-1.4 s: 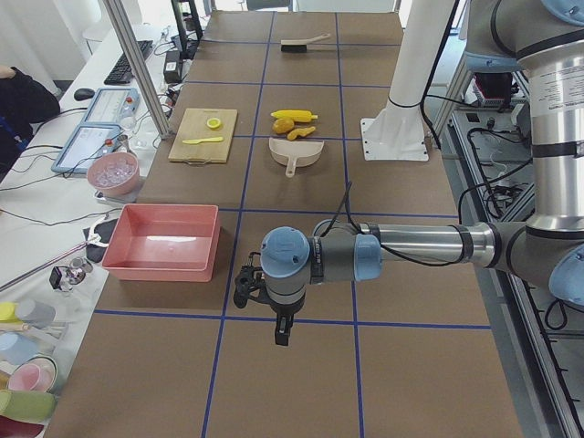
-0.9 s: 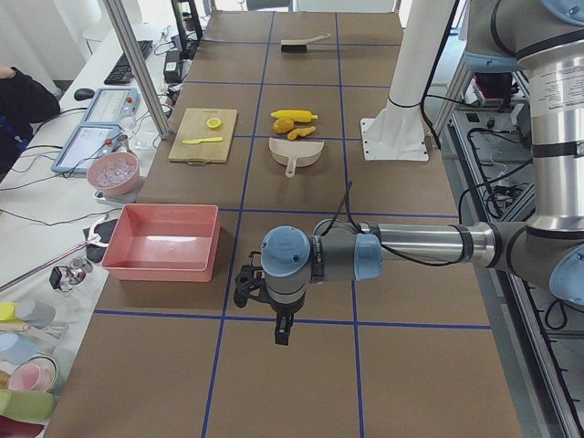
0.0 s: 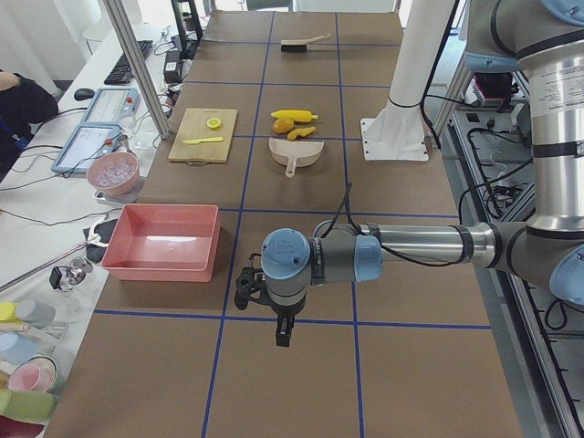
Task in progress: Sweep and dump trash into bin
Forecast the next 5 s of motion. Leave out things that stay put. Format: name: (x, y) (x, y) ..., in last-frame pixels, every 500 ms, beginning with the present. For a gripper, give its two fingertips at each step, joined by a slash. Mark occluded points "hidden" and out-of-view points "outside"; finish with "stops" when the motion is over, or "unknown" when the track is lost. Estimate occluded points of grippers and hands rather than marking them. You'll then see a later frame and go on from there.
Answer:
robot's left gripper: (285, 337)/(291, 301) (283, 334)/(290, 299) (280, 329)/(287, 294) (271, 302)/(282, 269) (244, 242)/(263, 219) (238, 182)/(262, 168) (246, 152)/(271, 143) (262, 133)/(286, 128) (263, 131)/(287, 130) (262, 129)/(286, 131) (265, 135)/(289, 137)
robot's right gripper: outside outside outside (312, 0)/outside (312, 2)/outside (311, 5)/outside (311, 14)/(314, 6) (318, 23)/(319, 15) (323, 26)/(323, 19) (324, 32)/(324, 24) (324, 38)/(325, 30)

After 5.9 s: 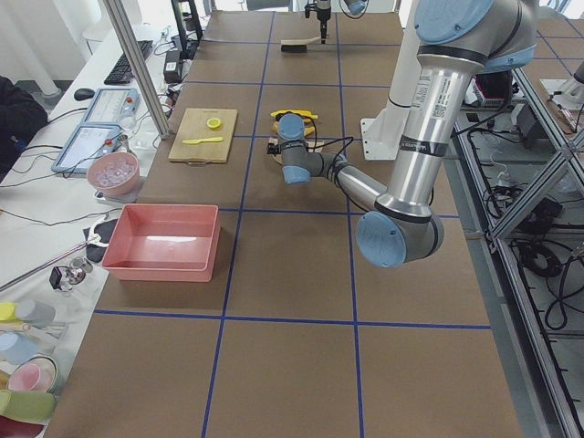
beige hand brush with black bristles: (299, 44) (299, 45) (298, 45) (294, 49) (290, 60) (292, 77) (295, 94) (297, 102) (299, 109) (299, 114) (297, 118)
yellow corn cob: (294, 115) (294, 115) (294, 115) (294, 115) (294, 115) (294, 115) (294, 115) (293, 118) (293, 121) (292, 125) (290, 130)
brown potato: (283, 125) (283, 125) (283, 125) (283, 125) (283, 125) (283, 125) (283, 125) (282, 127) (280, 128) (278, 132) (276, 136)
robot's left gripper: (276, 153)/(298, 154) (280, 159)/(302, 159) (283, 160)/(305, 160) stops
robot's right gripper: (326, 44)/(326, 36) (326, 44)/(326, 40) (326, 43)/(326, 41) (323, 46)/(323, 44) (317, 58)/(317, 56) (316, 76)/(315, 74) (325, 88)/(324, 86) (335, 98)/(335, 95) (333, 104)/(333, 101) (331, 110)/(331, 107) (329, 114)/(329, 111)

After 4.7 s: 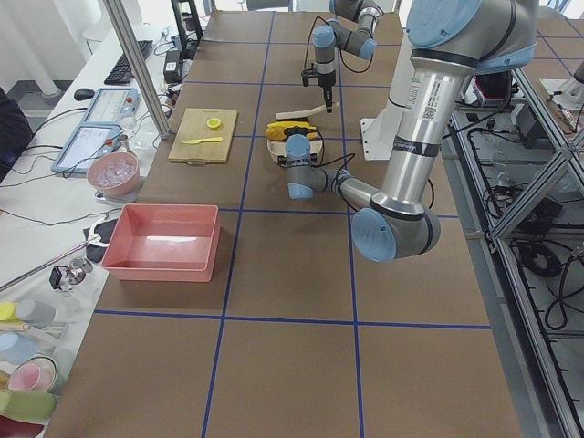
beige hand brush with black bristles: (298, 116) (296, 120) (294, 123) (293, 125) (292, 127) (291, 126) (291, 120) (290, 114) (287, 104) (283, 77) (285, 58)
yellow corn cob: (291, 127) (290, 132) (289, 136) stops
brown potato: (276, 133) (276, 138) (277, 142) stops
robot's right gripper: (331, 111)/(330, 108) (328, 116)/(328, 113) (327, 119)/(327, 116) (326, 122)/(326, 118) (326, 124)/(325, 121) (323, 124)/(323, 120) (320, 119)/(319, 116) (322, 109)/(321, 106) (318, 97)/(318, 94) (311, 72)/(311, 69) (312, 51)/(312, 48)

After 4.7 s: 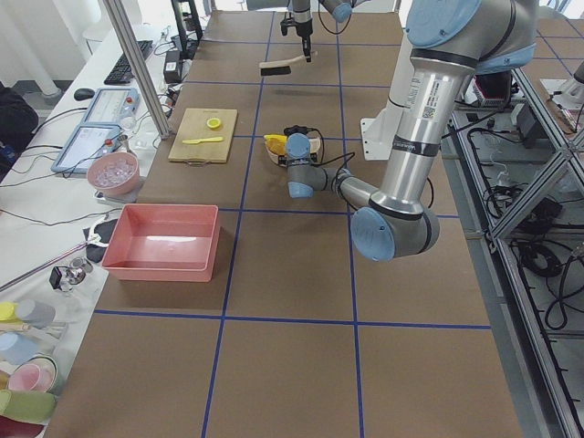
beige hand brush with black bristles: (281, 66) (287, 53) (292, 44) (293, 45) (294, 47) (296, 47) stops
beige dustpan: (293, 152) (293, 151) (294, 150) (295, 149) (296, 147) (282, 143) (268, 140) (253, 137) (232, 141) (211, 144) (192, 152)
yellow corn cob: (287, 140) (288, 139) (289, 138) (290, 136) (292, 133) (277, 129) (262, 126) (246, 124) (225, 132) (204, 141) (183, 153)
brown potato: (278, 147) (279, 146) (279, 144) (280, 142) (281, 140) (268, 137) (256, 135) (242, 134) (223, 145) (204, 157) (188, 171)
yellow-brown ginger root: hidden hidden hidden hidden (302, 142) (289, 141) (276, 139) (262, 138) (244, 143) (225, 147) (207, 153)
robot's left gripper: (287, 162)/(308, 161) (287, 162)/(308, 160) (290, 161)/(305, 161) (293, 160)/(302, 160) (294, 157)/(302, 157) (291, 150)/(299, 150) (276, 148)/(284, 147) (265, 146)/(272, 143) (245, 143)/(252, 140) (233, 153)/(238, 147) (216, 163)/(220, 155)
robot's right gripper: (311, 62)/(311, 59) (315, 44)/(315, 42) (321, 39)/(321, 36) (322, 41)/(321, 39) (322, 43)/(322, 41) (326, 44)/(325, 42) (327, 45)/(326, 43) (327, 46)/(326, 42) (327, 45)/(325, 38) (322, 37)/(322, 30) (320, 21)/(319, 14)

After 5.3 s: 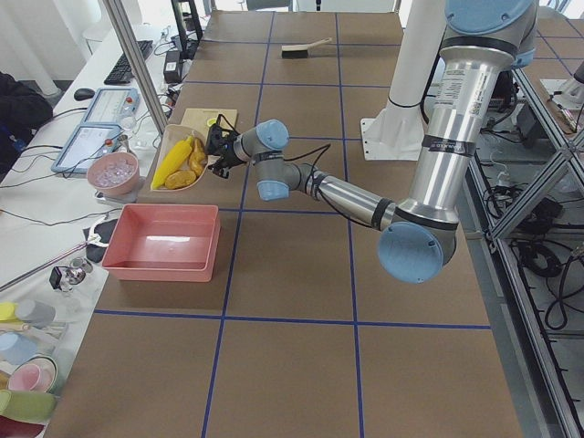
beige dustpan: (182, 159) (184, 165) (185, 172) (190, 171) (196, 169) (205, 159) (215, 146) (219, 134) (216, 123) (234, 125) (252, 126)
yellow corn cob: (172, 162) (171, 195) (170, 228) (169, 238) stops
brown potato: (180, 180) (183, 194) (185, 208) (184, 228) (182, 252) (182, 258) stops
yellow-brown ginger root: (197, 158) (190, 174) (182, 191) (171, 206) (159, 222) (155, 226) stops
robot's left gripper: (211, 167)/(213, 158) (217, 167)/(214, 158) (218, 169)/(213, 159) (219, 167)/(214, 158) (224, 162)/(218, 153) (240, 155)/(237, 146) (250, 149)/(250, 139) (244, 142)/(248, 133) (239, 137)/(246, 130) (239, 143)/(249, 142) (256, 142)/(265, 143)
robot's right gripper: (321, 11)/(321, 4) (322, 6)/outside (320, 5)/outside (318, 2)/outside stops

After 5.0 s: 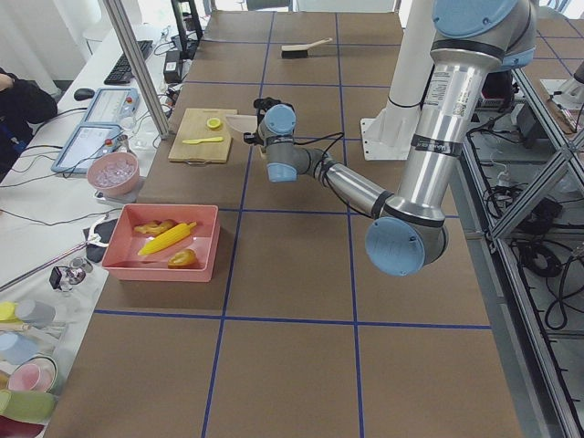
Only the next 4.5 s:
beige dustpan: (252, 126) (268, 134) (283, 143) (296, 150) stops
robot's left gripper: (256, 142)/(265, 143) (270, 152)/(279, 153) (282, 162)/(290, 162) (290, 161)/(298, 161) stops

